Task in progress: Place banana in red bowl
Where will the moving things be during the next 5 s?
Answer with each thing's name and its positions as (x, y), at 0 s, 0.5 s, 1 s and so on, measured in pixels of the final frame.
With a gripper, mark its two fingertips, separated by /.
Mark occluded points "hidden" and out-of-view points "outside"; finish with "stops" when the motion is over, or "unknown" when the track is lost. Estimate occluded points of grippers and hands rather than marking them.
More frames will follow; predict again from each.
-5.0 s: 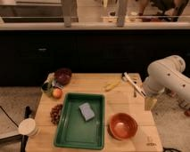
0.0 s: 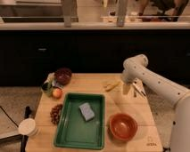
robot's right gripper: (125, 95)/(122, 79) (124, 94)/(121, 79) (123, 94)/(121, 79) (123, 95)/(120, 79) (123, 95)/(119, 80) (122, 95)/(119, 80) (122, 95)/(119, 81) (123, 96)/(119, 81) (122, 96)/(117, 81) (120, 96)/(115, 81) (119, 94)/(115, 84)

